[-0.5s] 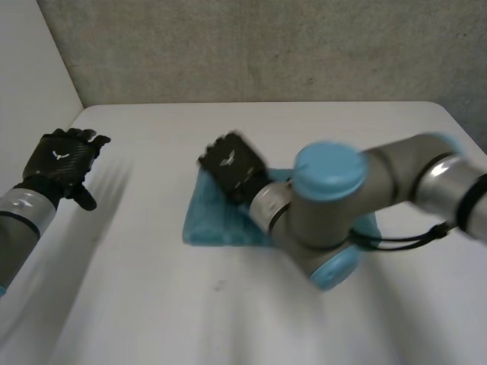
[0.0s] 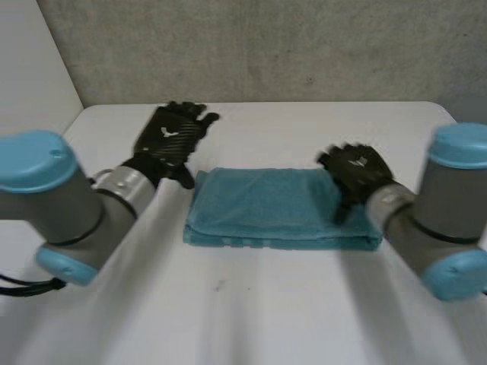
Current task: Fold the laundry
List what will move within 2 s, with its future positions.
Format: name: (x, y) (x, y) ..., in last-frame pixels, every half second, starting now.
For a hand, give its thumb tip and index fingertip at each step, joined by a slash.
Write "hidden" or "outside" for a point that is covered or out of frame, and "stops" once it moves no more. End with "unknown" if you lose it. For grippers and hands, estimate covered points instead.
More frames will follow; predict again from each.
teal towel: (280, 208) (286, 207) (246, 212) stops
left hand: (190, 186)/(218, 116) (200, 230)/(214, 169) (142, 189)/(151, 115) (221, 230)/(231, 174) (185, 146)/(194, 67)
right hand: (337, 221)/(319, 160) (369, 212)/(370, 179) (224, 243)/(199, 183) (272, 227)/(257, 172) (328, 141)/(321, 69)

